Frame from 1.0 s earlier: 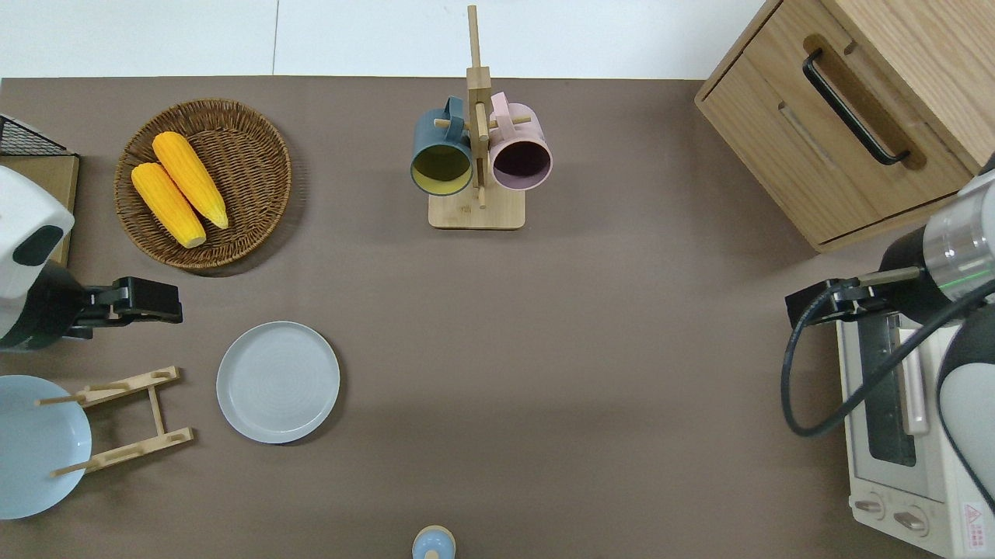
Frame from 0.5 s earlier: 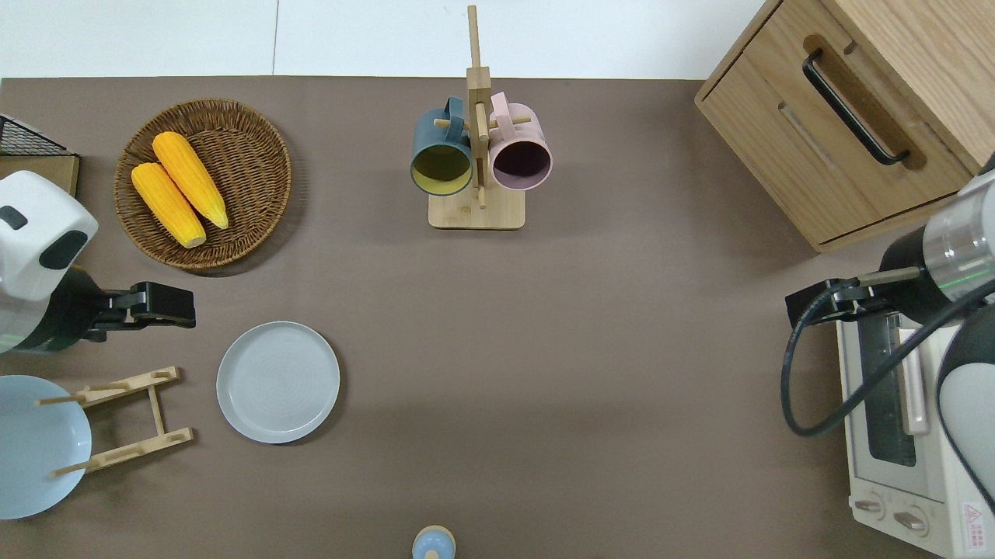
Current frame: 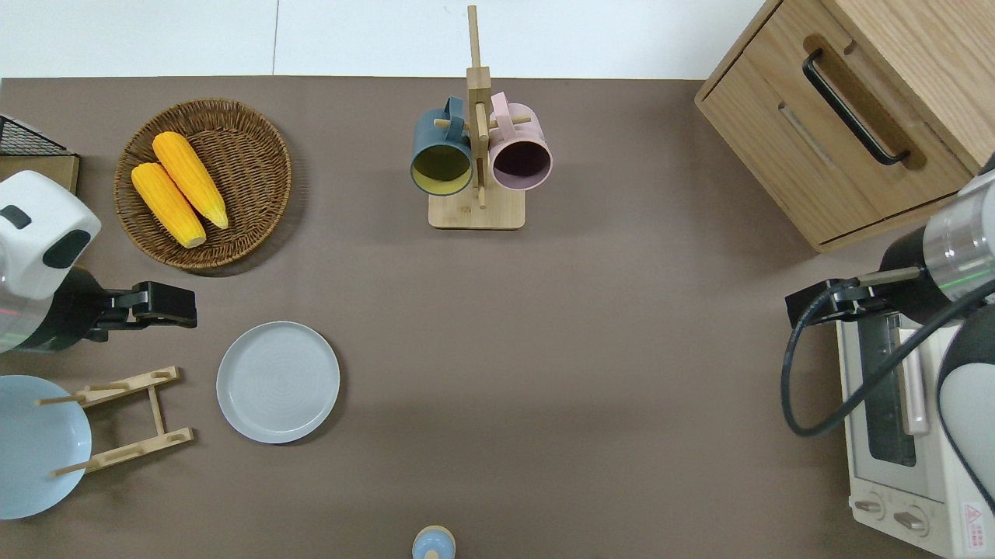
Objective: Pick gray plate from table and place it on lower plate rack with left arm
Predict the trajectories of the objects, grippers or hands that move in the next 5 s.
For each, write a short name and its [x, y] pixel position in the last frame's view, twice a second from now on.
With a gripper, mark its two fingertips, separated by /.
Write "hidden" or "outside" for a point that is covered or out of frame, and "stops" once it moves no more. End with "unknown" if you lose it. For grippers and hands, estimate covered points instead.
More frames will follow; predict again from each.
gray plate: [278, 382] [278, 382] [278, 382] [278, 382] [278, 382] [278, 382] [278, 382] [279, 380] [276, 373] [251, 367] [191, 379]
robot's left gripper: [192, 318]/[109, 332] [191, 334]/[109, 346] [197, 359]/[129, 373] [219, 395]/[159, 411] [239, 406]/[184, 423] [238, 405]/[222, 410] [231, 404]/[228, 406] [229, 398]/[227, 399] [225, 392]/[223, 393] [183, 384]/[180, 385] [137, 390]/[134, 391]

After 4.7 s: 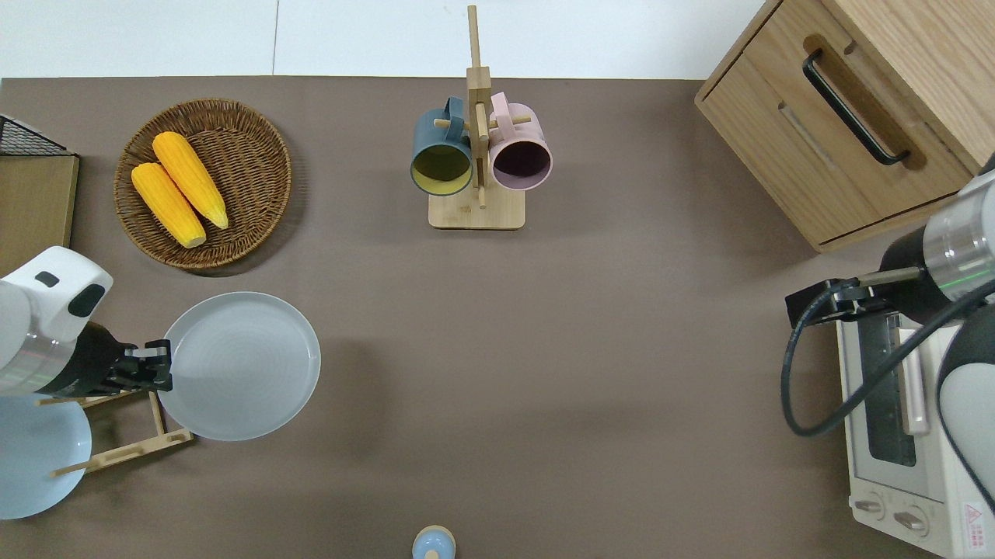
gray plate: [239, 365] [166, 387] [93, 408] [29, 411] [59, 408] [82, 408] hidden hidden hidden [110, 418] [110, 418]
robot's left gripper: [170, 384]/[167, 385] [105, 398]/[102, 399] [0, 418]/outside outside outside [24, 431]/[21, 433] [52, 436]/[39, 441] [86, 421]/[6, 448] [103, 398]/[10, 416] [188, 372]/[102, 388] [174, 330]/[88, 339]

